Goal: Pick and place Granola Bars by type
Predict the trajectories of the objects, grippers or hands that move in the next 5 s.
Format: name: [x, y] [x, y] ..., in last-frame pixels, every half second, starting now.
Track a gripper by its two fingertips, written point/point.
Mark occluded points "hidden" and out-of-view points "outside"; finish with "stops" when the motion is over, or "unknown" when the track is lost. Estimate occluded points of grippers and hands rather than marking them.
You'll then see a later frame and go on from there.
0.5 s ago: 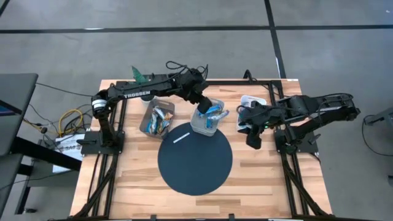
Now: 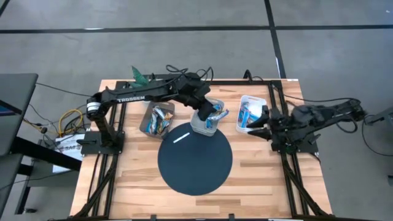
robot's left gripper: [213, 106]/[216, 110] [207, 94]/[210, 97] [201, 89]/[205, 92] [205, 112]/[206, 116] [196, 122]/[194, 129] [166, 136]/[163, 141] [148, 140]/[144, 146] [154, 134]/[153, 140] stops

